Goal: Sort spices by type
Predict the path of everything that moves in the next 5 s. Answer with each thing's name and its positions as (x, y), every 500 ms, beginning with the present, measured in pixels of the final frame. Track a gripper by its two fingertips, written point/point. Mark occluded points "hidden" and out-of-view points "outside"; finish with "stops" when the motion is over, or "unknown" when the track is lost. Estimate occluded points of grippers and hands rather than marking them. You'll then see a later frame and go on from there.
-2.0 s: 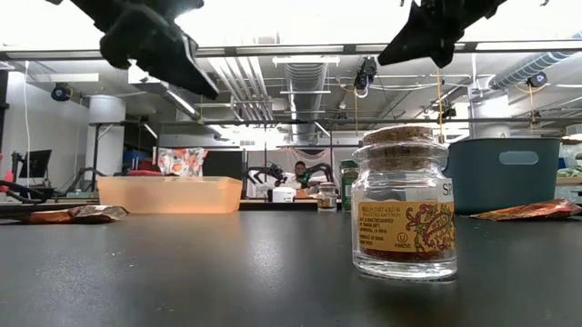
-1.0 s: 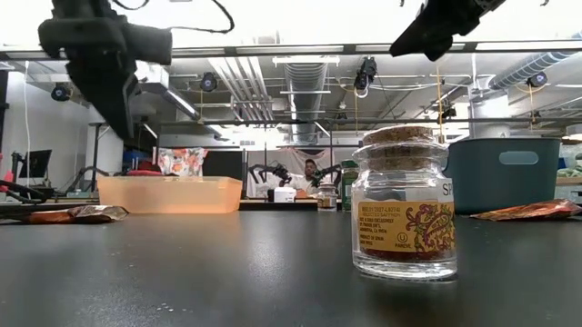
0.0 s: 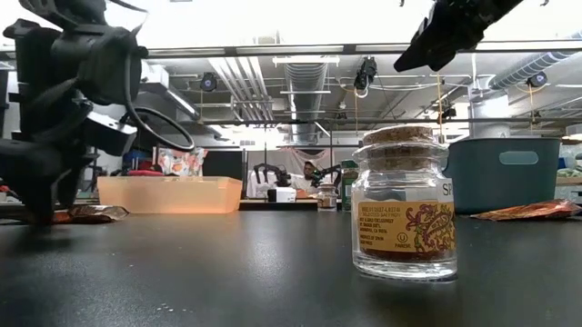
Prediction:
orange taco seasoning packet: (69, 214) (79, 213) (135, 175) (218, 93) (238, 106) (252, 93) (260, 97) (293, 107) (322, 55) (349, 5) (349, 2)
left gripper: (45, 224)/(66, 210) (63, 224)/(72, 213) (123, 180)/(128, 173) (204, 101)/(208, 95) (226, 114)/(231, 109) (242, 102)/(246, 96) (250, 101)/(254, 95) (253, 98)/(256, 90) (266, 58)/(269, 47) (281, 20)/(282, 7) (306, 11)/(305, 2)
right gripper: (397, 72)/(394, 66) (396, 70)/(392, 65) (384, 74)/(381, 68) (356, 83)/(353, 76) (321, 74)/(314, 67) (289, 85)/(283, 69) (278, 96)/(276, 90) (310, 104)/(307, 97) (337, 50)/(335, 47) (362, 0)/(360, 0) (362, 0)/(360, 0)

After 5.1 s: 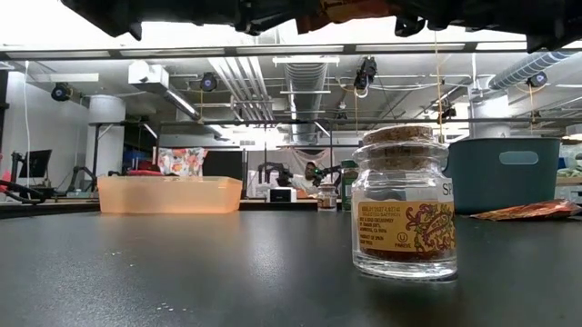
orange taco seasoning packet: (349, 2) (351, 11) (348, 13) (350, 6) (350, 1) (350, 0) (333, 0) hidden hidden hidden hidden
left gripper: (311, 9)/(309, 1) (296, 0)/(293, 0) (302, 0)/(300, 0) (307, 1)/(306, 0) (307, 0)/(306, 0) (315, 0)/(314, 0) outside outside outside outside outside
right gripper: (362, 0)/(360, 0) (364, 5)/(362, 0) (364, 5)/(362, 0) (364, 1)/(362, 0) (366, 0)/(364, 0) (366, 0)/(365, 0) (373, 16)/(363, 34) (384, 35)/(370, 60) (395, 54)/(378, 83) (396, 53)/(378, 83) (394, 48)/(376, 79)

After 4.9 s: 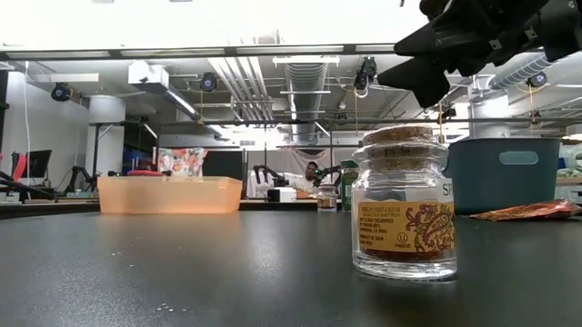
left gripper: outside outside outside outside outside outside outside outside (208, 108)/(213, 103) (219, 90)/(222, 85) (209, 73)/(212, 68)
right gripper: (394, 48)/(376, 79) (394, 48)/(376, 78) (394, 47)/(376, 77) (395, 46)/(376, 77) (391, 43)/(374, 75) (387, 39)/(372, 72) (373, 59)/(363, 78) (359, 86)/(353, 82) (358, 88)/(350, 78) (351, 82)/(342, 73) (316, 104)/(312, 101)

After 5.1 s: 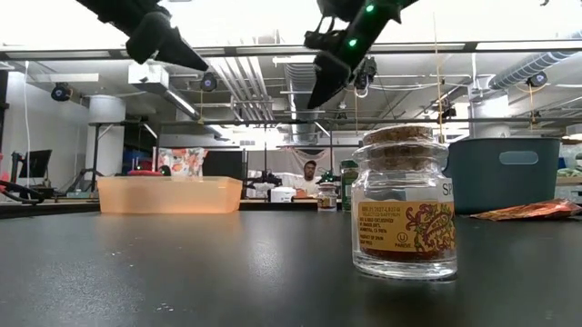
left gripper: (206, 71)/(209, 66) (190, 48)/(193, 44) (188, 60)/(191, 56) stops
right gripper: (310, 109)/(307, 107) (315, 143)/(313, 140) (315, 163)/(313, 160) (317, 175)/(316, 172) (320, 188)/(319, 184) (320, 193)/(320, 189) (319, 193)/(319, 189) (318, 193)/(318, 190) (323, 190)/(322, 187) (329, 186)/(327, 183) (330, 184)/(329, 181)

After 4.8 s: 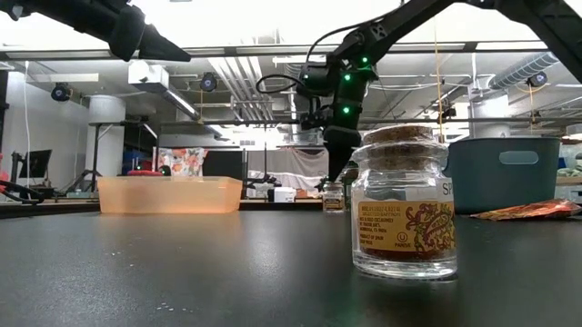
small corked glass saffron jar: (334, 197) (334, 197) (334, 197) (334, 197) (345, 181) (374, 141) (402, 101) (423, 108) (434, 121) hidden hidden
right gripper: (332, 183)/(330, 181) (328, 184)/(327, 182) (330, 194)/(329, 191) (332, 196)/(331, 192) (343, 181)/(346, 177) (369, 141)/(380, 136) (396, 101)/(414, 94) (416, 109)/(435, 102) (426, 120)/(444, 115) (428, 135)/(446, 131) (429, 150)/(447, 146)

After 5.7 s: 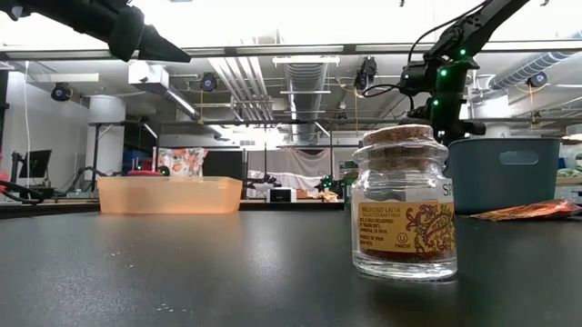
right gripper: (430, 172)/(447, 168) (429, 168)/(446, 165) (428, 165)/(445, 161) (433, 166)/(450, 162) (437, 175)/(454, 171) (433, 183)/(450, 179) (431, 186)/(449, 183) (427, 182)/(447, 178) (418, 158)/(436, 158) (409, 134)/(425, 137) (401, 115)/(416, 121)

